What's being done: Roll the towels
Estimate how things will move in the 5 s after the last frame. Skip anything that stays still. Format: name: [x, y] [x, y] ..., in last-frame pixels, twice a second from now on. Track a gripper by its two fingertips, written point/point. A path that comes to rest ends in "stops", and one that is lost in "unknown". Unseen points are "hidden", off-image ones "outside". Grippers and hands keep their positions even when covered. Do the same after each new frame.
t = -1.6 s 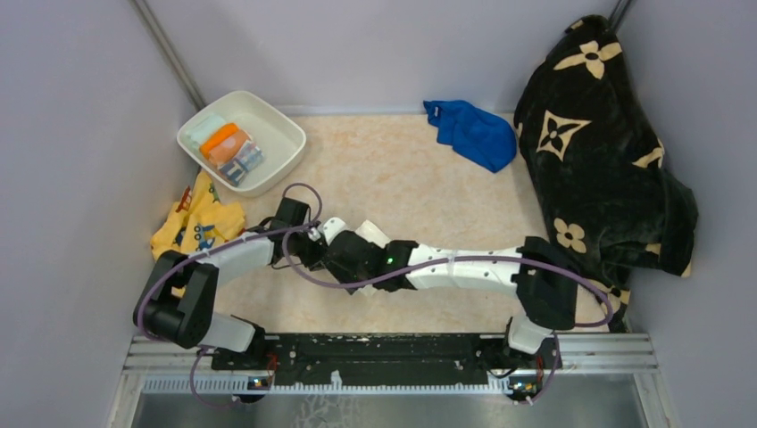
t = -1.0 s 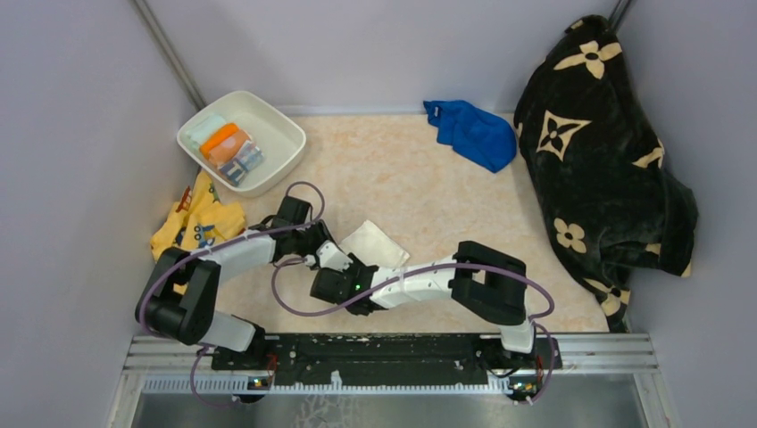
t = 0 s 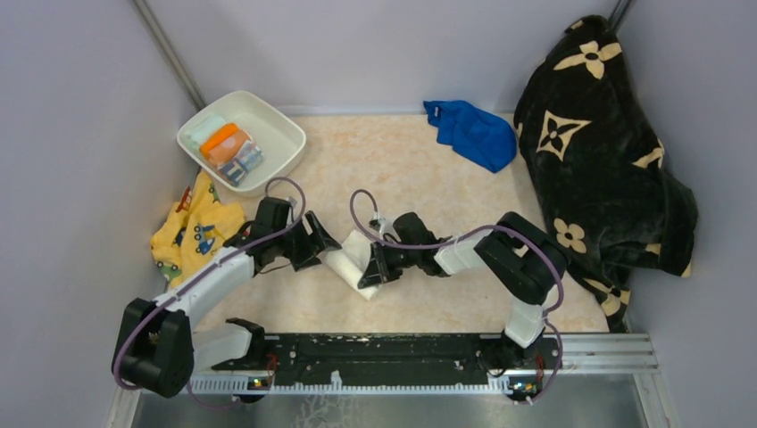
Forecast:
robot's right gripper: [362, 286]/[363, 285] [359, 289]/[360, 289] [360, 284]/[366, 283] [353, 282]/[364, 269] [359, 291]/[368, 277] [367, 280]/[369, 277] [352, 283]/[354, 281] [352, 286]/[354, 286] [357, 277]/[366, 272] [348, 286]/[361, 266] [356, 284]/[361, 275]

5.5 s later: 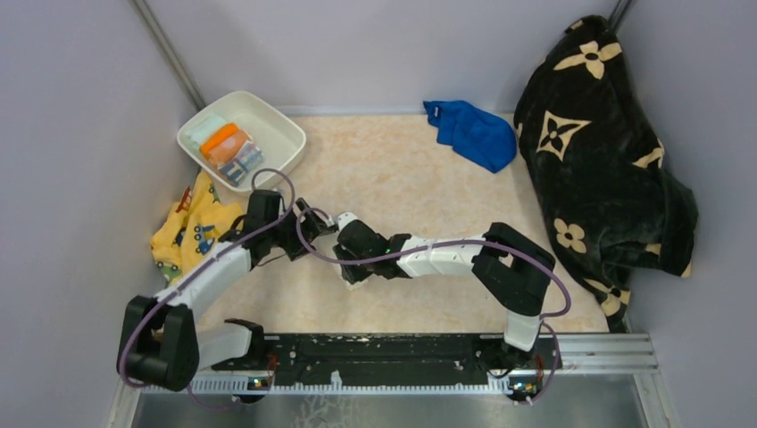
white towel: [344, 260] [339, 258] [339, 257] [338, 209] [298, 153] [266, 152] [262, 159] [259, 163] [257, 166] [255, 168] [254, 172]
robot's left gripper: [316, 247]/[334, 230] [327, 267]/[341, 249] [339, 263]/[347, 254] [338, 219]/[346, 216] [297, 150]/[305, 151] [263, 148]/[270, 150] [257, 165]/[265, 167] [251, 168]/[259, 171] [245, 165]/[256, 171] [240, 162]/[259, 174] [233, 164]/[258, 179]
robot's right gripper: [346, 275]/[353, 271] [340, 274]/[346, 272] [339, 273]/[344, 272] [354, 275]/[371, 268] [383, 277]/[404, 266] [388, 282]/[409, 272] [384, 275]/[405, 265] [384, 277]/[405, 266] [384, 277]/[405, 266] [383, 276]/[405, 265] [388, 270]/[411, 258]

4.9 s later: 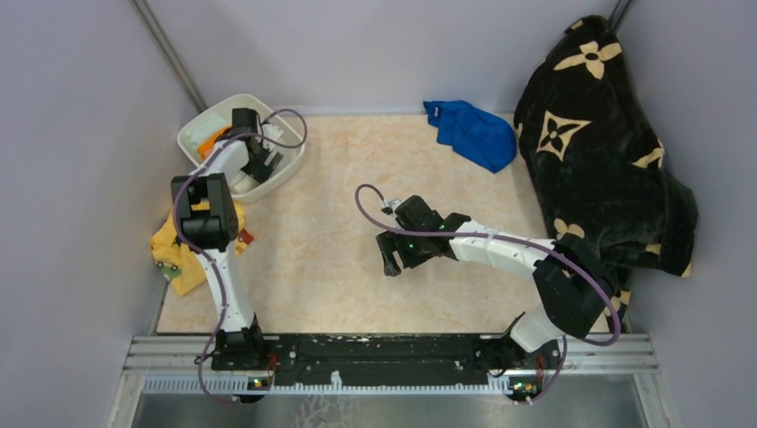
blue towel: [474, 134] [474, 134] [474, 134] [474, 134] [452, 154] [418, 200] [395, 235] stops
robot's left gripper: [234, 164]/[259, 179] [231, 163]/[257, 178] [238, 140]/[269, 146] [301, 198]/[326, 199] [304, 226]/[328, 222] [315, 233]/[336, 228] [327, 241]/[342, 240] [341, 225]/[353, 227] [349, 228]/[349, 228] [344, 244]/[344, 244] [342, 247]/[342, 247]
robot's right gripper: [387, 271]/[409, 260] [397, 262]/[421, 249] [437, 192]/[466, 190] [468, 151]/[493, 156] [470, 161]/[473, 161] [386, 262]/[394, 260] [384, 221]/[403, 216] [393, 217]/[412, 212] [388, 208]/[408, 203] [367, 200]/[385, 193] [371, 200]/[374, 199]

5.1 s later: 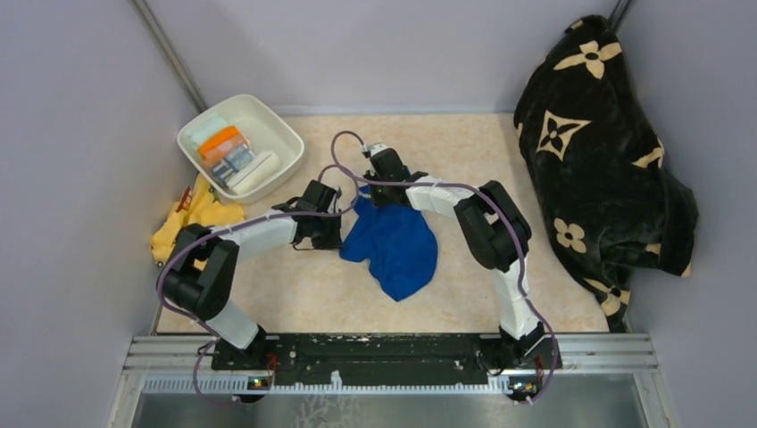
blue towel: [394, 239] [392, 239] [392, 225] [392, 196] [393, 171] [396, 247] stops
robot's left gripper: [341, 248]/[341, 248] [307, 249]/[307, 249] [284, 254]/[284, 254] [260, 183]/[260, 183] [244, 163]/[244, 163] [266, 254]/[270, 250] [250, 226]/[270, 213] [290, 230]/[311, 221] [292, 223]/[313, 215] [286, 215]/[308, 211] [279, 230]/[300, 225]
robot's right gripper: [374, 198]/[375, 198] [478, 171]/[479, 172] [496, 261]/[497, 262] [519, 188]/[520, 189] [527, 175]/[528, 175] [504, 256]/[513, 265] [505, 219]/[526, 232] [480, 229]/[498, 237] [478, 222]/[495, 228] [483, 205]/[498, 209] [472, 223]/[486, 226]

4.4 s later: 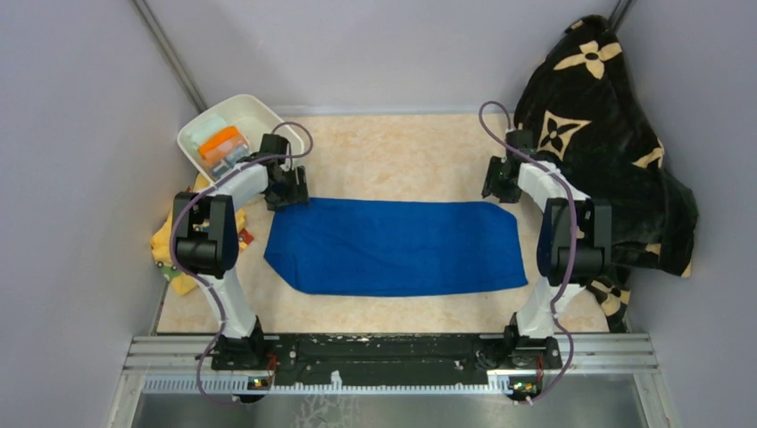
robot's left gripper: [286, 210]/[308, 205] [280, 227]/[302, 222] [272, 236]/[295, 230] [268, 227]/[291, 223] [268, 228]/[291, 224] [267, 225]/[290, 221] [267, 224]/[290, 220] [267, 224]/[290, 220] [266, 224]/[290, 221] [266, 224]/[289, 221] [265, 208]/[288, 204]
robot's right gripper: [485, 197]/[500, 201] [474, 218]/[489, 221] [479, 214]/[493, 217] [498, 211]/[509, 212] [488, 215]/[497, 216] [495, 208]/[496, 208] [483, 199]/[497, 194] [499, 193]/[511, 191] [497, 197]/[507, 196] [496, 199]/[503, 198] [506, 196]/[507, 196]

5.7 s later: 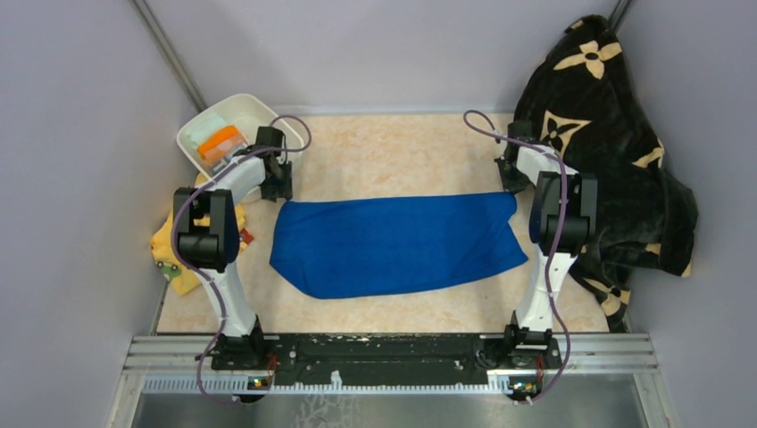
blue towel: [394, 244] [394, 244] [395, 220] [397, 194] [398, 167] [389, 173] [399, 231] [402, 226] [404, 223] [405, 225] [405, 239]
robot's left gripper: [276, 200]/[287, 199] [281, 202]/[289, 202] [289, 206]/[291, 206] [287, 200]/[287, 200] [254, 128]/[254, 128] [207, 139]/[207, 139] [251, 186]/[251, 186] [280, 175]/[280, 175] [282, 170]/[282, 170] [273, 188]/[273, 188] [274, 220]/[274, 220]
robot's right gripper: [513, 194]/[514, 194] [513, 194]/[514, 194] [513, 194]/[513, 193] [516, 189]/[517, 189] [545, 128]/[546, 128] [564, 149]/[565, 149] [534, 166]/[536, 166] [527, 170]/[527, 170] [526, 169]/[527, 169] [538, 172]/[539, 172] [539, 219]/[540, 219]

